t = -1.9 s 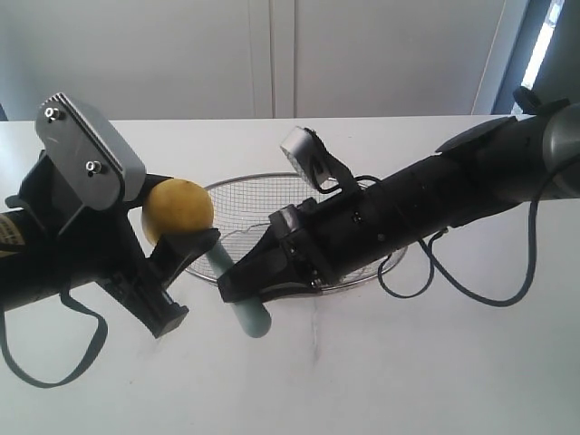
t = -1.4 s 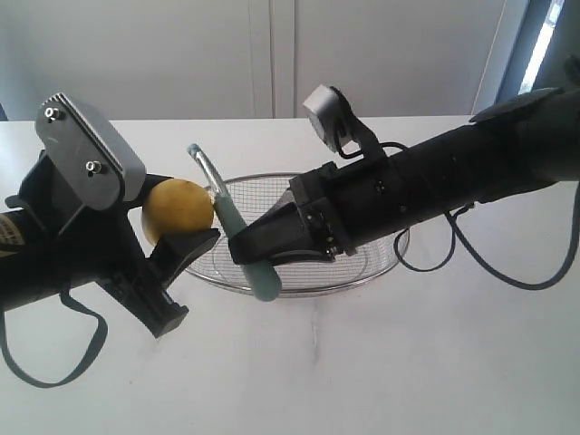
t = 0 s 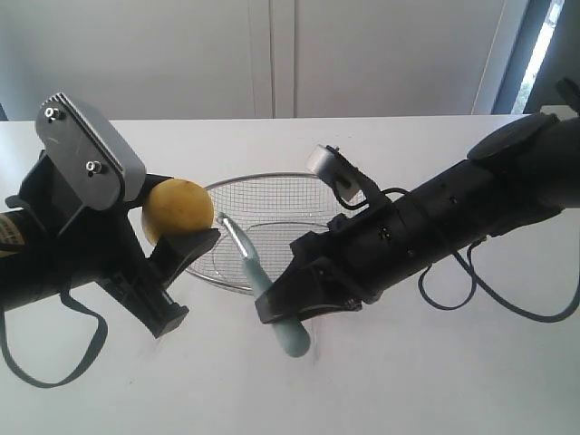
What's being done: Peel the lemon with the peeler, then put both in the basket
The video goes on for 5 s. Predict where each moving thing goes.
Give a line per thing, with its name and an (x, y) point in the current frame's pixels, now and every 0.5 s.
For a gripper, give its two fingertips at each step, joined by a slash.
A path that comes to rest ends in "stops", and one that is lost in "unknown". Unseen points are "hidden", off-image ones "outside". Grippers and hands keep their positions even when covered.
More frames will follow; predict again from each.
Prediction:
yellow lemon: (178, 212) (178, 212) (178, 212) (178, 212) (178, 214) (178, 216) (178, 217) (178, 217) (178, 218) (178, 220) (177, 230)
teal peeler: (263, 285) (251, 277) (243, 259) (237, 238) (276, 204) (314, 169) (336, 154) (330, 178) (310, 207) (288, 239) (280, 251)
robot's right gripper: (256, 313)/(272, 316) (241, 302)/(255, 306) (236, 290)/(250, 295) (234, 271)/(248, 274) (246, 265)/(260, 261) (351, 232)/(365, 214) (358, 201)/(372, 185) (356, 213)/(370, 198) (340, 244)/(353, 229) (336, 257)/(358, 232) (334, 195)/(362, 173)

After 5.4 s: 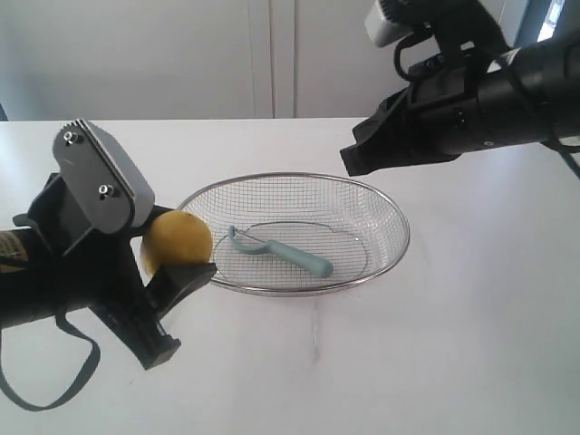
yellow lemon: (176, 244) (208, 243) (216, 212) (227, 220) (230, 233) (229, 238) (227, 235) stops
teal peeler: (280, 252) (280, 252) (280, 252) (280, 252) (281, 251) (284, 250) (291, 248) stops
robot's left gripper: (171, 219)/(216, 270) (189, 259)/(233, 306) (205, 191)/(249, 213) (224, 208)/(263, 231) (223, 223)/(260, 247) (218, 220)/(266, 251) (215, 203)/(218, 204) (215, 203)/(218, 205) (215, 200)/(217, 201) (131, 12)/(135, 13) outside
robot's right gripper: (359, 140)/(361, 139) (364, 152)/(364, 152) (402, 175)/(402, 175) (412, 174)/(412, 174) (412, 174)/(412, 174) (412, 174)/(412, 174) (410, 165)/(410, 165) (408, 151)/(408, 151) stops

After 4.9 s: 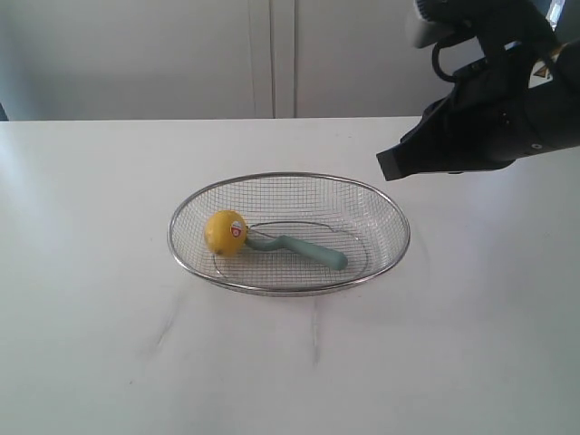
robot's right gripper: (408, 150)/(408, 150) (408, 150)/(408, 150) (408, 150)/(408, 150) (408, 150)/(408, 150) (408, 150)/(408, 150) (408, 150)/(408, 150) (408, 149)/(408, 149) outside outside outside outside

